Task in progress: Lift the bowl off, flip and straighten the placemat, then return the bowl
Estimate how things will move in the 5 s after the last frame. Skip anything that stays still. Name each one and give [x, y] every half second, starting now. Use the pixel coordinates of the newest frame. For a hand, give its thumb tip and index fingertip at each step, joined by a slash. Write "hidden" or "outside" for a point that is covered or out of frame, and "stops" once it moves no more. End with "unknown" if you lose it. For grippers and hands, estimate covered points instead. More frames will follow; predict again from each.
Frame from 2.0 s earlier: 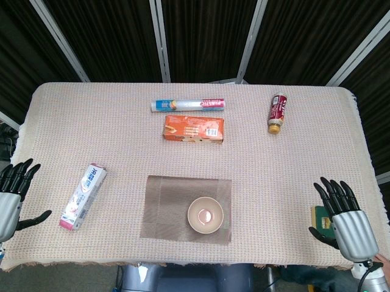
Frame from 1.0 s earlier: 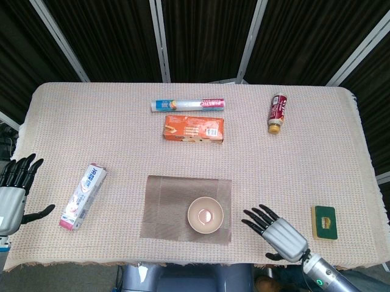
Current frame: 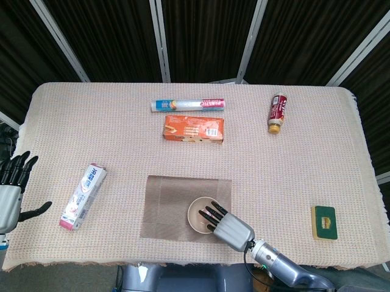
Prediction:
beige bowl: [205, 215] [202, 213] [253, 161] [286, 147] [291, 155] stops
left robot hand: [51, 203]/[37, 157] [49, 202]/[35, 156] [46, 201]/[30, 155] [48, 201]/[34, 156] [58, 204]/[47, 158] [103, 220]/[105, 196] [130, 233]/[138, 221] [138, 237]/[146, 226] [143, 237]/[151, 228] [145, 235]/[151, 228] [146, 233]/[152, 226]
right robot hand: [213, 232]/[208, 226] [215, 224]/[208, 215] [263, 172]/[260, 164] [293, 157]/[292, 148] [298, 174]/[299, 139] [302, 198]/[306, 155] [305, 210]/[310, 166] [306, 212]/[311, 167] [307, 211]/[313, 167] stops

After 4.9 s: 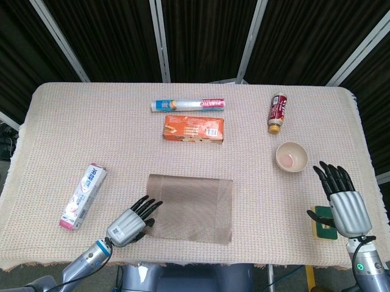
brown woven placemat: [188, 208] [189, 208] [191, 208] [190, 204] [189, 186] [179, 174] [177, 171] stops
left robot hand: [146, 233]/[152, 226] [149, 231]/[153, 226] [155, 231]/[157, 228] [165, 200]/[166, 196] [150, 151]/[149, 146] [123, 142]/[116, 116] [83, 152]/[68, 111] [53, 177]/[35, 133] [49, 184]/[33, 140] [51, 184]/[36, 141] [52, 185]/[37, 141]
right robot hand: [307, 211]/[314, 166] [308, 210]/[314, 166] [308, 210]/[315, 165] [309, 208]/[316, 164] [310, 207]/[317, 163] [308, 209]/[313, 165] [283, 217]/[273, 177] [246, 220]/[230, 196] [234, 216]/[217, 199] [231, 212]/[215, 196] [227, 210]/[215, 196]

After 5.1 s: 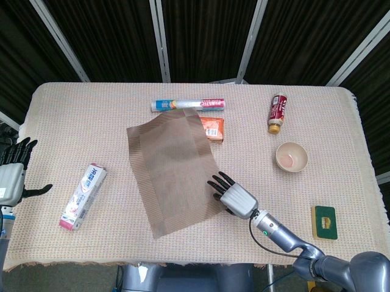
brown woven placemat: [177, 171] [178, 173] [211, 184] [224, 172] stops
left robot hand: [52, 186]/[37, 141] [52, 186]/[38, 142] [51, 186]/[35, 142] [49, 187]/[34, 143] [73, 188]/[69, 144] [125, 191]/[133, 162] [157, 194]/[166, 175] [163, 195]/[172, 176] [166, 192]/[174, 176] [168, 187]/[175, 178] [170, 185]/[174, 181]
right robot hand: [226, 209]/[214, 196] [224, 211]/[218, 203] [265, 195]/[260, 189] [268, 164]/[264, 158] [286, 176]/[271, 148] [297, 197]/[296, 155] [304, 208]/[309, 164] [305, 207]/[311, 163] [306, 206]/[314, 162] stops

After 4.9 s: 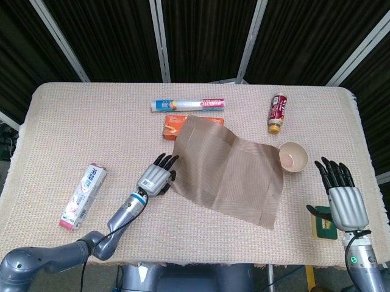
brown woven placemat: [225, 172] [226, 173] [223, 182] [209, 198] [195, 205] [192, 208] [189, 210] stops
left robot hand: [169, 185]/[174, 180] [172, 186]/[174, 183] [173, 206]/[176, 204] [162, 232]/[165, 230] [142, 231]/[145, 230] [140, 239]/[143, 236] [129, 248]/[151, 220] [104, 218]/[114, 174] [60, 186]/[47, 139] [55, 186]/[40, 141] [55, 186]/[41, 142]
right robot hand: [307, 206]/[315, 161] [307, 206]/[317, 161] [307, 206]/[316, 162] [305, 208]/[313, 163] [304, 207]/[312, 163] [304, 207]/[313, 163] [304, 208]/[312, 164] [303, 208]/[309, 164] [299, 200]/[297, 160] [288, 183]/[286, 159] [286, 172]/[287, 163]

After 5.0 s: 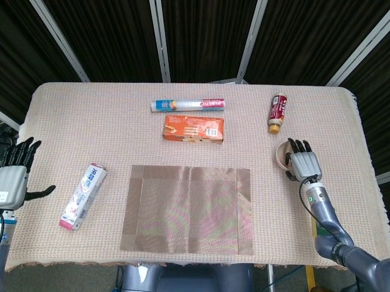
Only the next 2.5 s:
beige bowl: [291, 156] [282, 150] [234, 180] [193, 201] [188, 205] [189, 205]
right robot hand: [286, 172]/[287, 163] [280, 168]/[280, 162] [241, 196]/[236, 188] [201, 213]/[196, 207] [196, 216]/[175, 203] [232, 211]/[206, 187]

